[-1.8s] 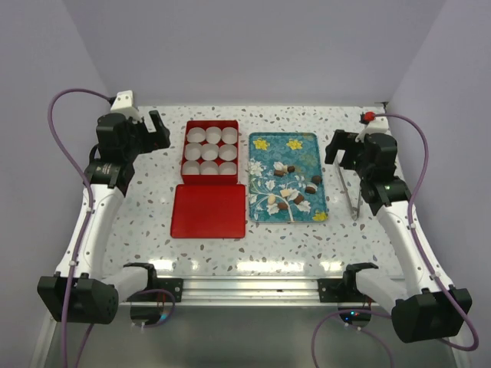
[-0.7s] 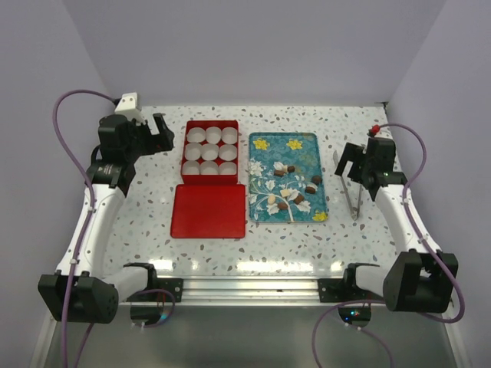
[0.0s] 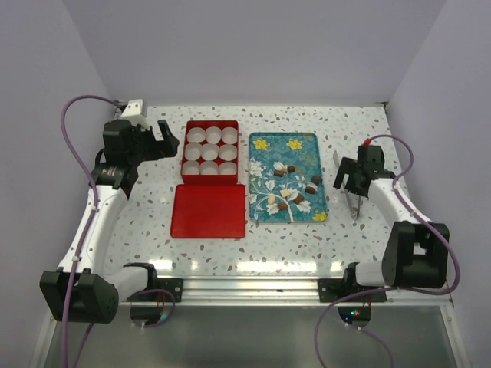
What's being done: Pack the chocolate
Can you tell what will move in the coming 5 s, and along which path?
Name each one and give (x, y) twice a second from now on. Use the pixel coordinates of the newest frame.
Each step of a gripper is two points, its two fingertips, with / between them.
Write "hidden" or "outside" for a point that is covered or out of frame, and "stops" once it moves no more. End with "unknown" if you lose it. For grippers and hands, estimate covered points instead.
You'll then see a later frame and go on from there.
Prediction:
metal tongs: (351, 185) (351, 185) (350, 183) (350, 181) (354, 171) (359, 160) (358, 161) (352, 167) (346, 172) (346, 164) (339, 157)
robot's right gripper: (339, 186)/(364, 193) (338, 190)/(362, 198) (338, 190)/(357, 196) (343, 189)/(353, 192) (349, 181)/(357, 184) (355, 166)/(363, 169) (353, 168)/(361, 170) (340, 172)/(348, 174) (340, 182)/(347, 183) (345, 169)/(352, 170) (337, 160)/(344, 160)

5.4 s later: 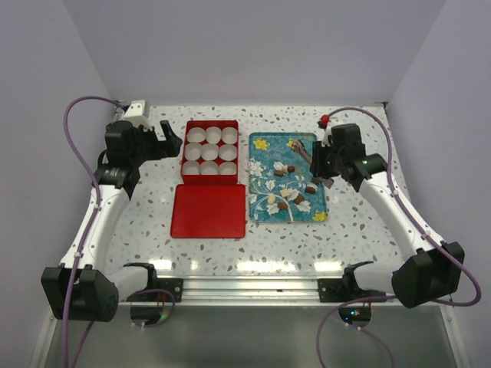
metal tongs: (312, 163) (296, 178) (298, 185) (301, 192) (303, 199) (303, 202) (302, 203) (300, 197) (292, 181) (276, 162) (262, 165)
white chocolate piece: (285, 192) (285, 192) (285, 192) (285, 192) (285, 192) (285, 192) (285, 192) (284, 187) (275, 170) (258, 151) (243, 156)
robot's right gripper: (311, 169)/(318, 168) (296, 186)/(302, 184) (305, 197)/(311, 195) (303, 205)/(310, 202) (303, 205)/(313, 201) (303, 204)/(313, 200) (303, 210)/(312, 205) (302, 203)/(308, 200) (294, 187)/(300, 185) (277, 168)/(283, 165) (252, 173)/(258, 170)

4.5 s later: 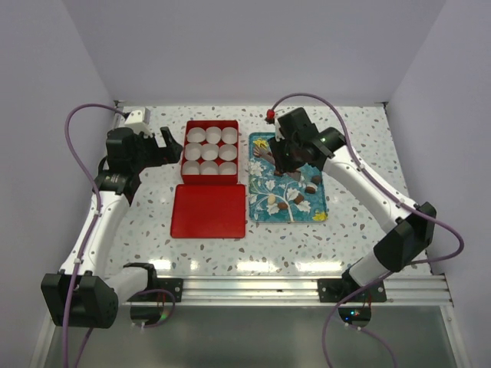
metal tongs: (276, 162) (261, 165) (247, 169) (245, 169) (245, 166) (266, 158) (287, 164) (293, 173) (299, 176) (310, 178) (318, 184)
white chocolate piece: (258, 151) (243, 156) (228, 161) (227, 166) (227, 171) stops
robot's left gripper: (156, 149)/(181, 147) (156, 150)/(182, 147) (157, 150)/(182, 148) (157, 151)/(182, 148) (157, 151)/(182, 148) (156, 152)/(182, 149) (156, 143)/(182, 139) (156, 137)/(182, 132) (157, 134)/(183, 130) (156, 135)/(182, 132) (157, 143)/(183, 139)
robot's right gripper: (277, 168)/(283, 165) (252, 173)/(258, 170) (249, 175)/(255, 171) (248, 176)/(256, 170) (249, 174)/(256, 169) (261, 166)/(269, 161) (290, 169)/(298, 165) (291, 177)/(299, 174) (297, 180)/(306, 177) (307, 182)/(317, 179) (318, 190)/(328, 187)

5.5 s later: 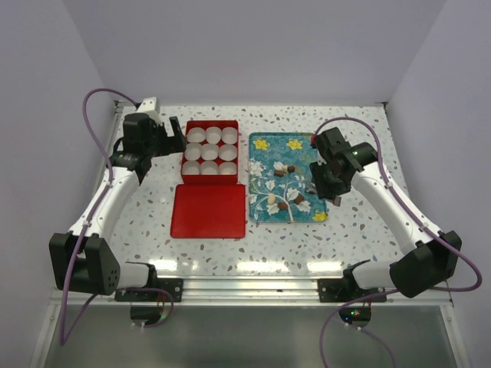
metal tongs: (321, 192) (322, 194) (321, 195) (320, 196) (308, 182) (293, 164) (268, 154) (237, 160) (228, 165) stops
dark brown chocolate piece: (310, 189) (310, 189) (310, 189) (310, 189) (296, 174) (279, 156) (252, 148) (219, 155) (210, 161) (208, 167) (210, 171)
robot's right gripper: (322, 197)/(332, 195) (322, 199)/(332, 197) (320, 202)/(330, 200) (318, 201)/(328, 199) (320, 200)/(326, 199) (314, 176)/(320, 175) (266, 157)/(271, 154) (238, 164)/(243, 161) (231, 169)/(236, 166) (227, 171)/(233, 166) (227, 170)/(233, 166)

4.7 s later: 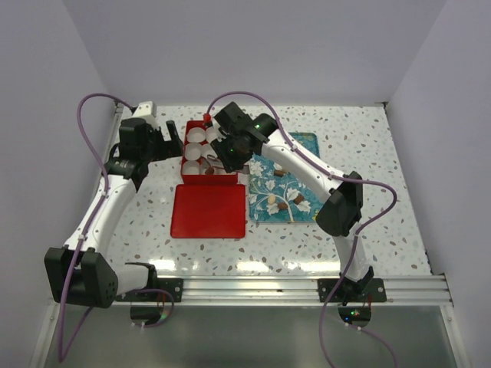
metal tongs: (225, 165) (230, 163) (269, 146) (306, 166) (315, 185) (310, 197) (310, 201) (310, 204) (307, 196) (301, 179) (288, 162)
brown chocolate piece: (298, 199) (298, 199) (298, 199) (298, 199) (298, 199) (298, 199) (298, 199) (298, 199) (295, 190) (288, 172) (274, 153)
robot's right gripper: (227, 170)/(233, 166) (228, 168)/(235, 164) (270, 152)/(278, 148) (315, 171)/(324, 168) (319, 189)/(329, 187) (312, 205)/(322, 202) (312, 210)/(323, 208) (308, 209)/(318, 207) (310, 210)/(316, 208) (306, 188)/(312, 186) (289, 163)/(295, 161)

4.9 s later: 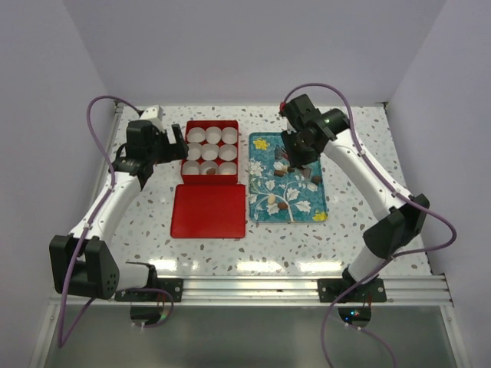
metal tongs: (292, 162) (255, 160) (223, 160) (218, 163) (212, 166) (210, 166) (229, 155) (275, 142) (299, 157) (313, 168) (310, 172)
brown chocolate piece: (278, 153) (238, 154) (204, 155) (198, 160) (192, 165) (190, 170) stops
robot's left gripper: (162, 151)/(187, 147) (156, 150)/(182, 145) (152, 150)/(178, 145) (152, 156)/(178, 151) (151, 156)/(178, 151) (151, 156)/(178, 151) (153, 157)/(179, 153) (155, 158)/(181, 153) (156, 153)/(182, 149) stops
robot's right gripper: (292, 167)/(299, 165) (253, 157)/(259, 155) (227, 165)/(232, 162) (218, 167)/(223, 164) (214, 172)/(220, 168) (213, 172)/(220, 167) (227, 162)/(233, 158) (279, 152)/(287, 149) (312, 169)/(321, 167) (310, 173)/(319, 171) (308, 177)/(316, 175)

